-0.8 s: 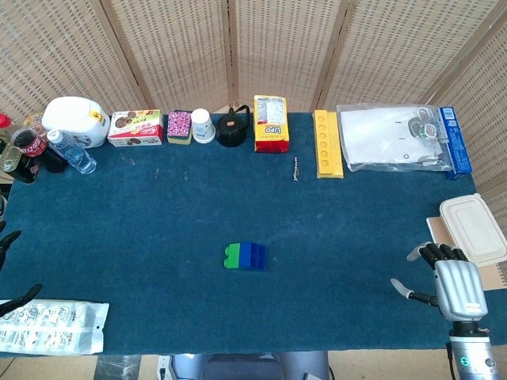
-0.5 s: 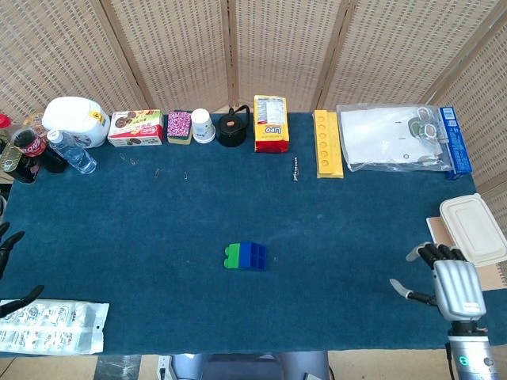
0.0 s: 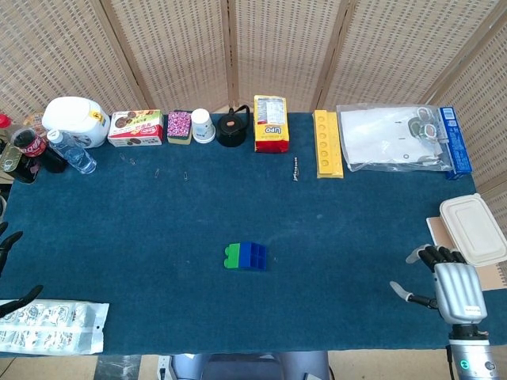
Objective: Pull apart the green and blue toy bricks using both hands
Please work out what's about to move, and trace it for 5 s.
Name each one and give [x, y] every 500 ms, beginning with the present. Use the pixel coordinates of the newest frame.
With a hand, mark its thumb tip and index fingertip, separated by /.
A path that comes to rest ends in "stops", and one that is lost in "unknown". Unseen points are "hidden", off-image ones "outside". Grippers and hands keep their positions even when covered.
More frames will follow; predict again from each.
left robot hand: [42, 287]/[21, 233] [40, 285]/[19, 231] [32, 284]/[9, 231] [26, 285]/[2, 232] [19, 287]/[0, 234] [15, 288]/[0, 235] [14, 287]/[0, 234] [20, 285]/[6, 231] [59, 279]/[52, 226] [131, 259]/[140, 232] [187, 253]/[200, 228]
right robot hand: [391, 283]/[407, 261] [370, 279]/[383, 253] [312, 276]/[314, 227] [274, 278]/[270, 220] [252, 281]/[247, 226] [246, 276]/[244, 232] [247, 269]/[251, 236] [249, 267]/[257, 237] [251, 266]/[262, 236] [257, 265]/[268, 237] [257, 260]/[266, 234]

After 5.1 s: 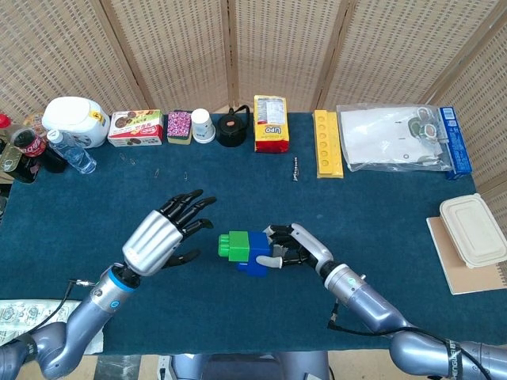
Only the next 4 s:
green toy brick: [234, 246] [234, 246] [236, 245] [223, 244] [200, 245] [161, 250] [153, 251] [175, 248] [214, 248]
blue toy brick: [255, 253] [254, 254] [255, 255] [259, 249] [263, 246] [271, 245] [286, 251] [292, 253] [291, 252]
left robot hand: [199, 252]/[212, 227] [221, 256]/[237, 230] [228, 257]/[241, 235] [216, 256]/[227, 233] [193, 257]/[204, 234] [155, 262]/[164, 240] [148, 262]/[155, 241] [169, 256]/[176, 238] [170, 249]/[185, 214]
right robot hand: [257, 259]/[265, 234] [257, 259]/[265, 234] [259, 260]/[265, 235] [263, 253]/[269, 231] [266, 250]/[273, 227] [271, 255]/[279, 227] [282, 262]/[284, 228] [292, 261]/[290, 217] [310, 246]/[312, 196]

